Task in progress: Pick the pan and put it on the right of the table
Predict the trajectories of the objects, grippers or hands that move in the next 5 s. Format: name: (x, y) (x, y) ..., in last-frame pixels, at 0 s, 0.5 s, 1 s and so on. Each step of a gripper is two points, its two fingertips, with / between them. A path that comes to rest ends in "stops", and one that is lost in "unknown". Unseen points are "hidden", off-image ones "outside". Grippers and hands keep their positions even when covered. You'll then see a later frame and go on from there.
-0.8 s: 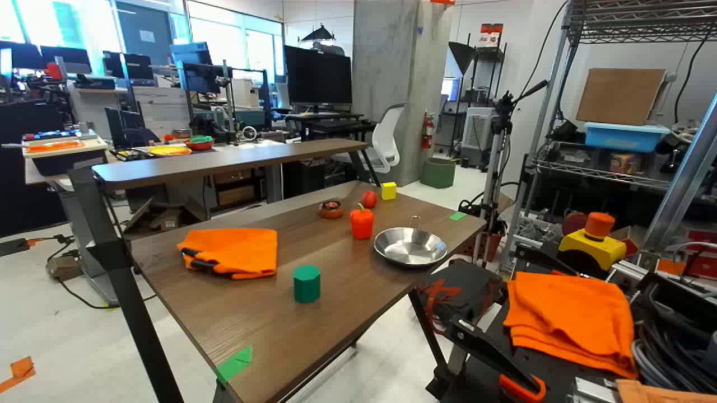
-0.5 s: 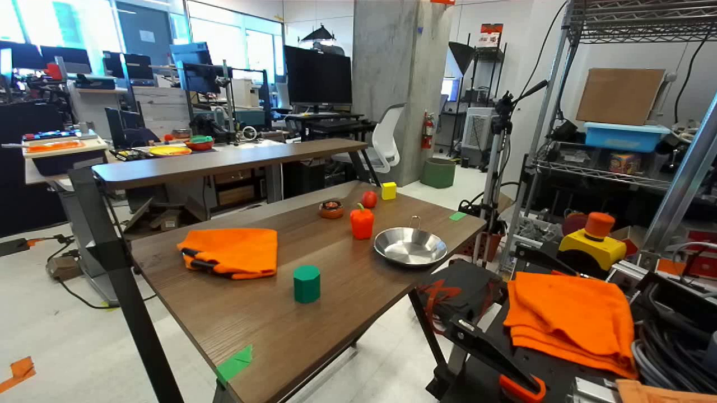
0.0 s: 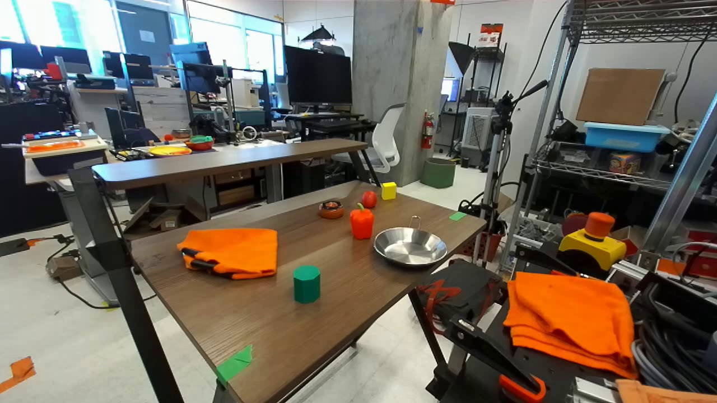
silver metal pan: (410, 246) (410, 246) (410, 246) (410, 246) (410, 246) (410, 246) (407, 247) (400, 242) (410, 235) (424, 226) (425, 209)
gripper: outside outside (512, 29)/(493, 6) (449, 117)/(420, 115) (423, 183)/(390, 191) (397, 222)/(362, 237) (386, 239)/(355, 254) (375, 248)/(364, 254) (381, 235)/(377, 236) (413, 207)/(411, 207) (439, 167)/(437, 167)

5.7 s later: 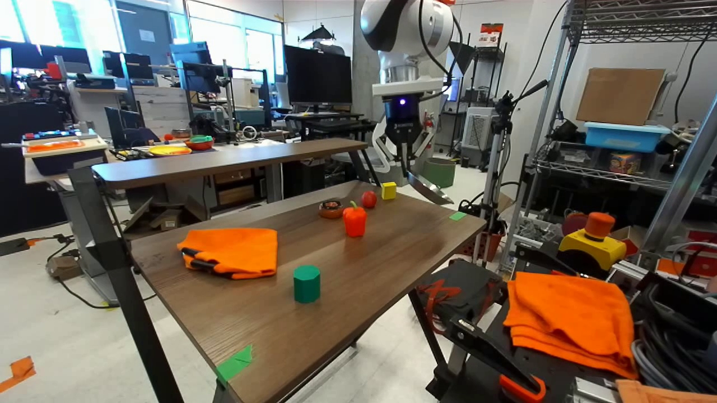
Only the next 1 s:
silver metal pan: (427, 187) (427, 207) (430, 212)
gripper: (408, 178)/(406, 178) (408, 200)/(406, 200) (419, 193)/(401, 198)

